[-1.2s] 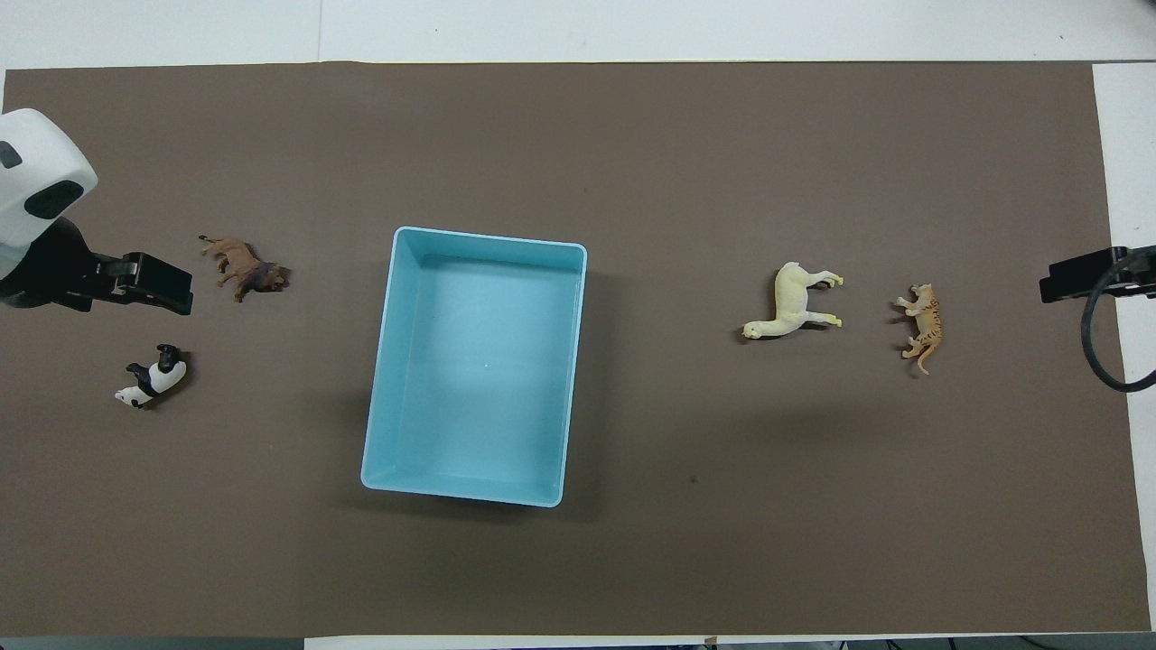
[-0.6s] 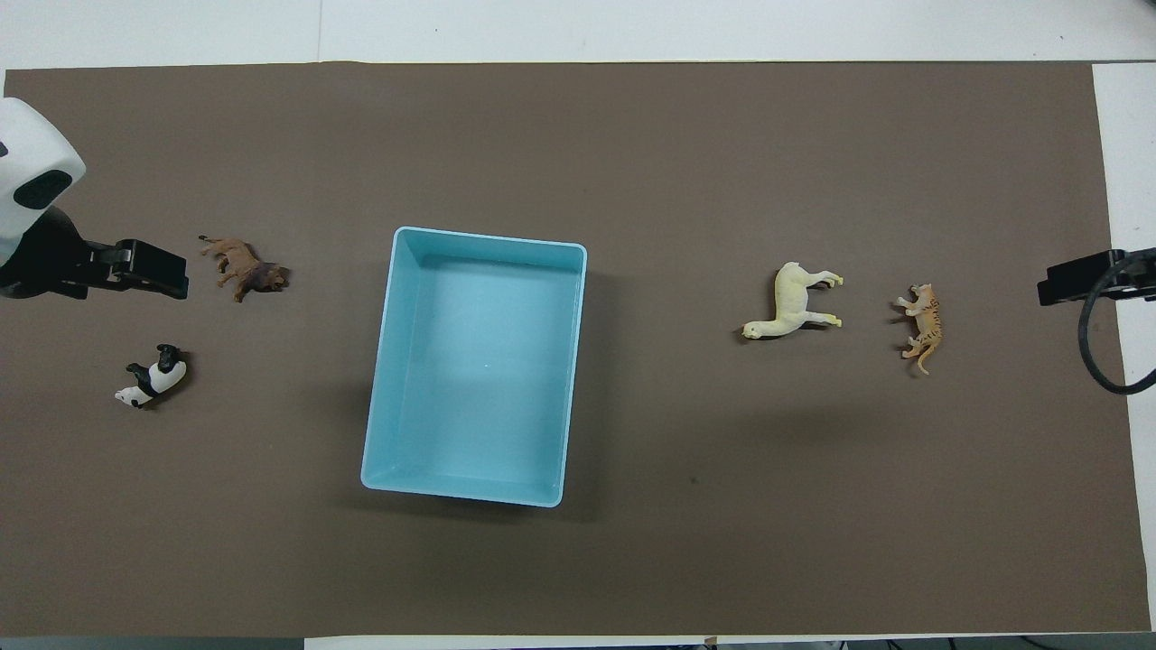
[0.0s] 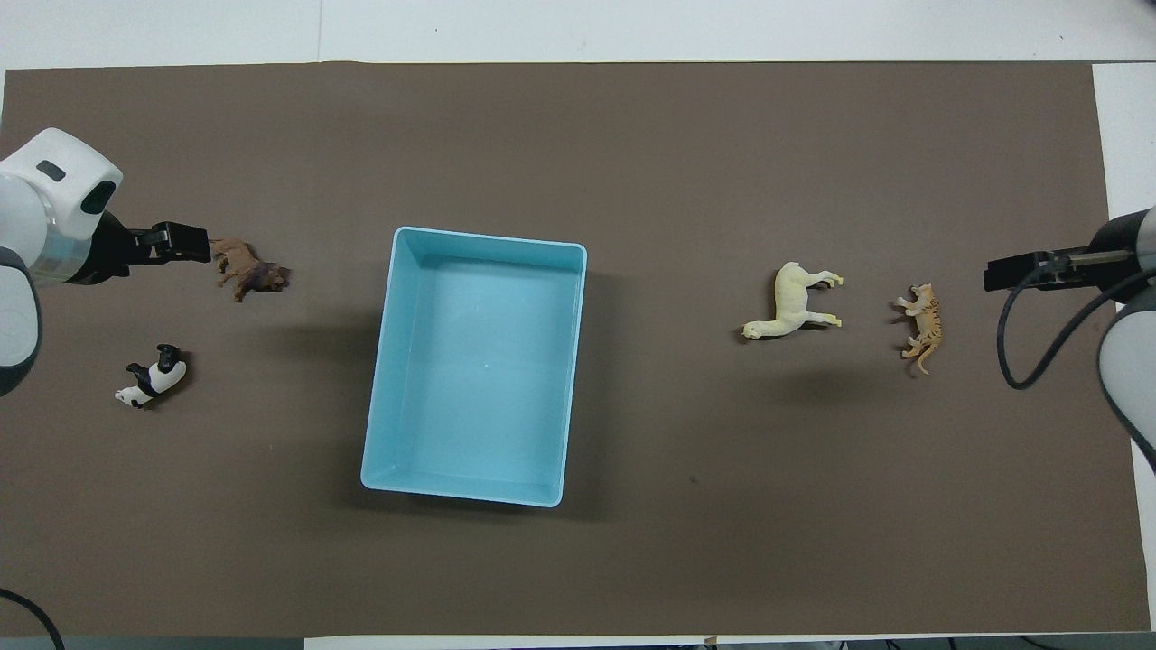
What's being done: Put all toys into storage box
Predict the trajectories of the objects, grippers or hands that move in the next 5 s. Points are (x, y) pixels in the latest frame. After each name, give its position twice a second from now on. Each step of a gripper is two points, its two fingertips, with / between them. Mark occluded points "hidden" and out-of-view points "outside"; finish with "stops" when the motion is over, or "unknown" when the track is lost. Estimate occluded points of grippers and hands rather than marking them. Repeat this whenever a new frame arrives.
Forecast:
brown toy lion: (247, 269) (247, 269) (247, 269) (247, 269) (240, 272) (257, 249) (387, 301) (456, 380) (462, 399) stops
orange toy tiger: (923, 327) (923, 327) (923, 327) (923, 327) (926, 325) (940, 307) (901, 261) (807, 255) (608, 282) (524, 288) (484, 287)
robot's left gripper: (199, 251)/(122, 265) (230, 259)/(171, 286) (242, 247)/(190, 280) (253, 245)/(206, 279) (238, 251)/(219, 264) (239, 218)/(222, 231) (391, 258)/(372, 273) (454, 327)/(410, 358) (293, 303)/(219, 328) (179, 320)/(109, 312) (176, 374)/(113, 358)
robot's right gripper: (1079, 275)/(992, 280) (988, 251)/(918, 257) (955, 293)/(891, 299) (953, 306)/(891, 314) (942, 313)/(900, 318) (935, 301)/(916, 303) (914, 236)/(892, 237) (805, 242)/(783, 238) (633, 270)/(613, 260) (521, 313)/(481, 280) (679, 274)/(613, 239)

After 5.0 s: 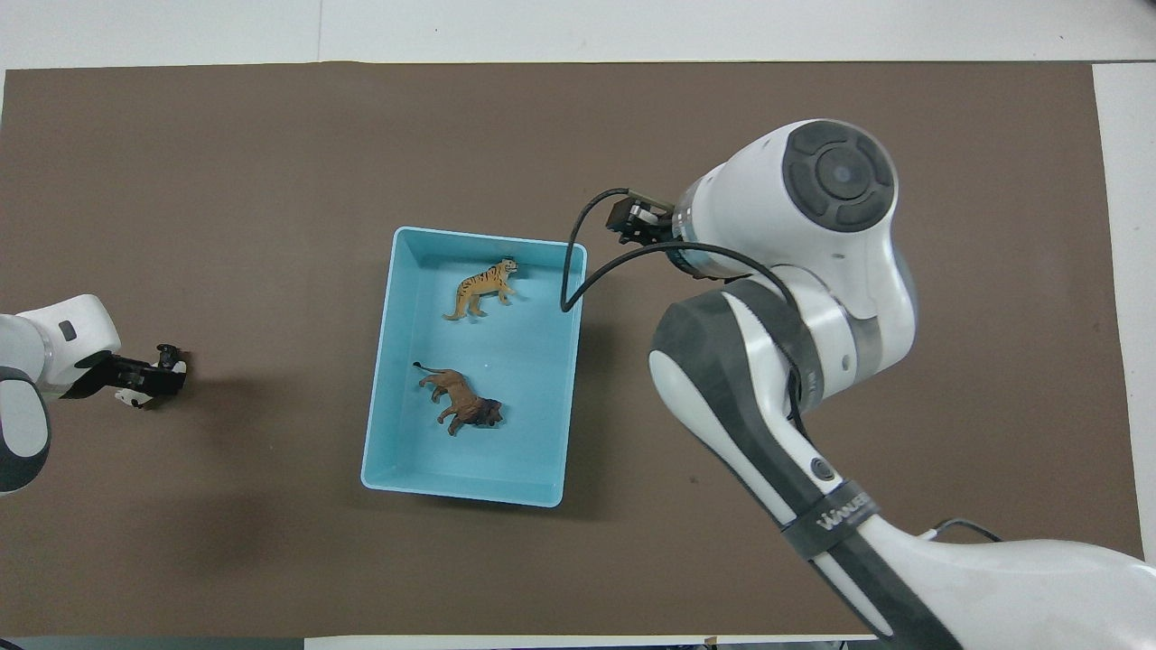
brown toy lion: (462, 399) (462, 399) (462, 399) (462, 399) (462, 399) (461, 417) (461, 435) stops
black and white toy panda: (155, 377) (155, 377) (147, 366) (175, 326) (353, 334) (416, 337) (470, 338) (469, 338) (461, 341) stops
cream toy llama: hidden (793, 303) (793, 303) (793, 303) (793, 303) (757, 282) (719, 260) (495, 324) (519, 356) stops
robot's left gripper: (175, 375)/(113, 360) (166, 395)/(105, 381) (159, 396)/(129, 390) (173, 343)/(148, 342) (374, 335)/(348, 342) (444, 356)/(408, 366) (400, 321)/(321, 345) (217, 318)/(125, 334) (191, 310)/(98, 321) (187, 287)/(95, 292) (185, 286)/(92, 290)
robot's right gripper: (689, 270)/(622, 237) (800, 263)/(732, 264) (828, 283)/(766, 294) (819, 290)/(758, 300) (806, 290)/(763, 296) (821, 278)/(793, 280) (722, 253)/(694, 241) (520, 317)/(492, 298) (579, 322)/(517, 283) (764, 262)/(689, 252) (1009, 259)/(921, 263)

